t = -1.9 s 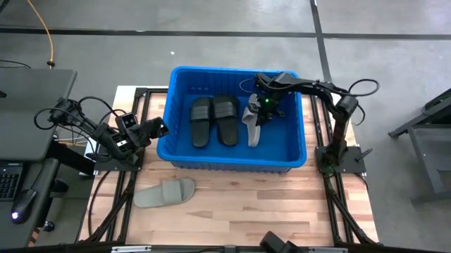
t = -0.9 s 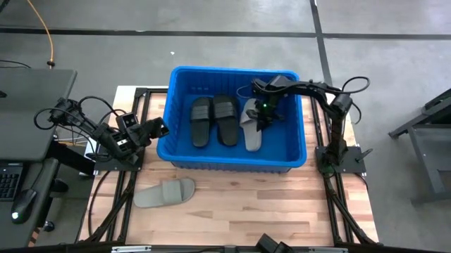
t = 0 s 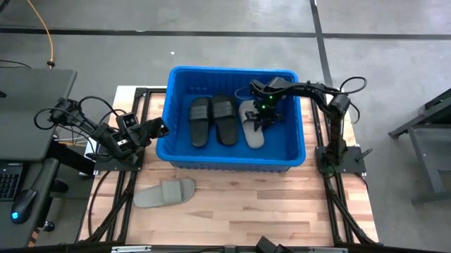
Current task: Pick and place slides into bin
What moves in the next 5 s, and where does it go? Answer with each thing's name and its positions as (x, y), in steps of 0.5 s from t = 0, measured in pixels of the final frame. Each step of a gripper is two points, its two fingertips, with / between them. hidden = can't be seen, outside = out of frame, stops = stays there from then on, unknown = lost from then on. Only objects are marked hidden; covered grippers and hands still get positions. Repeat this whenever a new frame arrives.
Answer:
robot's left gripper: (160, 119)/(153, 122) (160, 120)/(153, 123) (168, 131)/(162, 135) (186, 173)/(182, 178) (160, 161)/(157, 166) (146, 176)/(143, 180) (150, 200)/(147, 204) (171, 210)/(171, 213) (173, 206)/(175, 209) (164, 198)/(167, 202) (157, 194)/(160, 199)
robot's right gripper: (254, 130)/(260, 131) (257, 127)/(263, 127) (262, 117)/(268, 118) (274, 121)/(279, 120) (276, 130)/(280, 127) (275, 128)/(280, 125) (273, 127)/(276, 124) (269, 125)/(272, 123) (265, 133)/(267, 129) (262, 145)/(263, 141) (260, 143)/(259, 138)

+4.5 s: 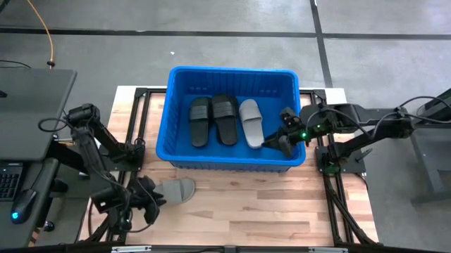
light gray slide sandal: (165, 193) (166, 194) (168, 194) (172, 195) (180, 195) (182, 195) (181, 194) (183, 196) (185, 201) (186, 200) (192, 202)
robot's left gripper: (164, 198)/(167, 202) (157, 194)/(160, 199) (164, 199)/(167, 203) (172, 198)/(176, 202) (185, 203)/(185, 203) (185, 211)/(185, 211) (182, 202)/(187, 206) (183, 202)/(192, 209) (183, 209)/(190, 214) (185, 204)/(193, 210) (195, 205)/(195, 205)
robot's right gripper: (262, 145)/(263, 141) (260, 143)/(259, 138) (259, 141)/(258, 136) (259, 141)/(258, 136) (259, 138)/(258, 133) stops

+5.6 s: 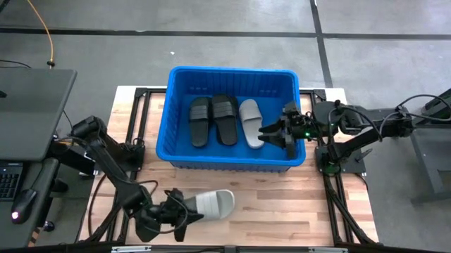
light gray slide sandal: (202, 207) (201, 161) (215, 120) (221, 110) (224, 107) (224, 106) (223, 106) (231, 109) (244, 116) (247, 124) (250, 111)
robot's left gripper: (203, 216)/(203, 216) (201, 174)/(201, 175) (214, 128)/(214, 128) (221, 114)/(221, 114) (222, 115)/(222, 115) (222, 116)/(222, 116) (223, 117)/(223, 117) (226, 130)/(226, 131) (201, 133)/(200, 134) (172, 119)/(171, 120) (149, 113)/(149, 113)
robot's right gripper: (258, 138)/(258, 131) (258, 136)/(258, 129) (246, 152)/(247, 144) (228, 153)/(230, 141) (221, 141)/(225, 130) (220, 126)/(224, 116) (218, 123)/(219, 120) (229, 129)/(230, 128) (246, 132)/(246, 131) (251, 138)/(252, 137) (251, 114)/(252, 114)

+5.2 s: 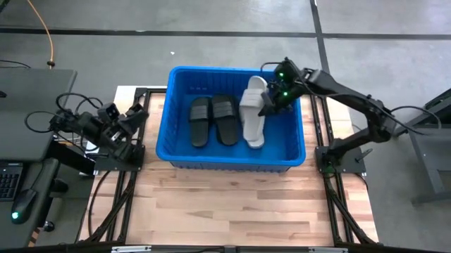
light gray slide sandal: (253, 109) (247, 122) (247, 120) (247, 120) (248, 121) (249, 122) stops
robot's left gripper: (145, 113)/(145, 114) (147, 114)/(147, 114) (148, 114)/(147, 114) (148, 113)/(147, 114) (148, 113)/(147, 114) (148, 114)/(147, 115) (147, 116)/(147, 116) (147, 116)/(147, 116) (147, 115)/(147, 116) (147, 116)/(147, 116) (153, 120)/(153, 120)
robot's right gripper: (258, 115)/(259, 115) (253, 123)/(253, 124) (252, 124)/(253, 124) (250, 119)/(251, 120) (253, 123)/(254, 124) (254, 124)/(256, 125) (255, 124)/(257, 125) (260, 122)/(267, 124) (261, 121)/(270, 122) (237, 105)/(243, 103) (194, 128)/(189, 122)

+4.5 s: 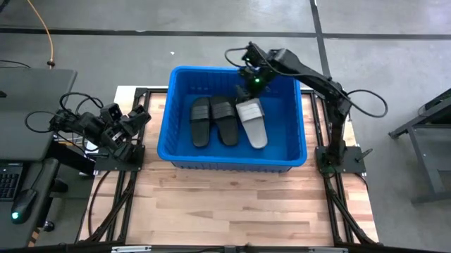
robot's left gripper: (147, 116)/(147, 116) (153, 120)/(153, 120) (139, 125)/(139, 125) (140, 134)/(140, 134) (146, 132)/(146, 133) (148, 134)/(148, 134) (157, 141)/(157, 141) (164, 152)/(163, 152) (166, 155)/(166, 155) (171, 145)/(171, 145) (171, 145)/(171, 145)
robot's right gripper: (237, 105)/(243, 103) (194, 128)/(189, 122) (238, 153)/(221, 147) (268, 144)/(254, 137) (286, 146)/(277, 137) (299, 153)/(291, 143) (306, 156)/(298, 146) (302, 154)/(294, 144) (297, 159)/(289, 149) (289, 159)/(284, 149) (288, 161)/(282, 151)

